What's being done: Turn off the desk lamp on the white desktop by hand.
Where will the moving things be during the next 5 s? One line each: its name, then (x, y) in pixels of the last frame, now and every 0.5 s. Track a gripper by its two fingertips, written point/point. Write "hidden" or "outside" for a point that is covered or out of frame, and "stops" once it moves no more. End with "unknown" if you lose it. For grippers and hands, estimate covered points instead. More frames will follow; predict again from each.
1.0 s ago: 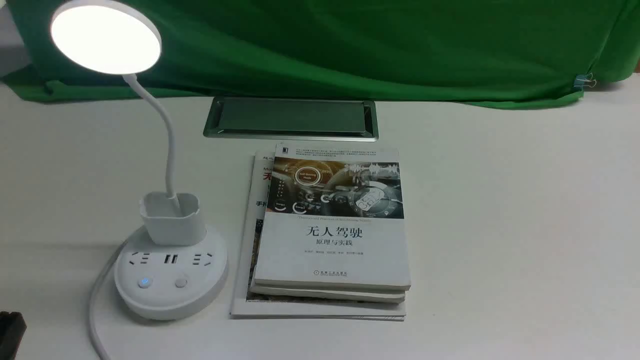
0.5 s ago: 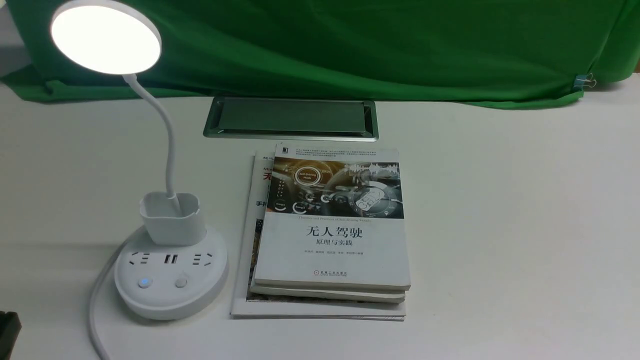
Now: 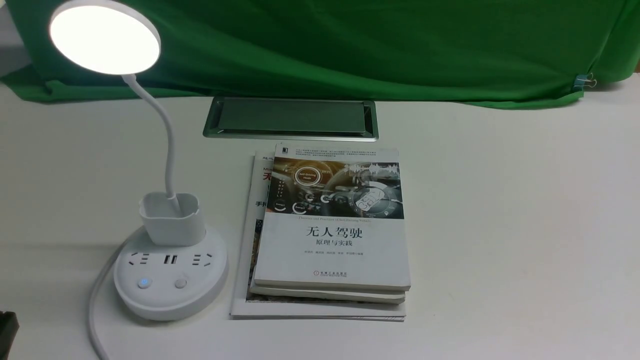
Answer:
robot's left gripper: outside outside outside (60, 216)/(62, 216) (159, 271)/(160, 272) (190, 281)/(191, 282) (189, 268)/(190, 268) (188, 289)/(189, 289) (186, 289)/(187, 290) (169, 238)/(170, 238) (65, 212)/(67, 213)

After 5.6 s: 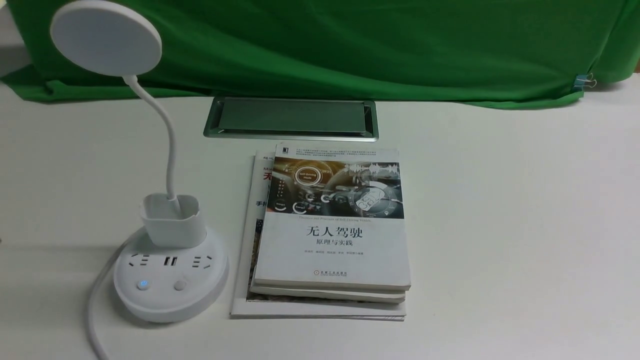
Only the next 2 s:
robot's left gripper: outside (10, 308)/(12, 309) (18, 319)/(20, 319) stops

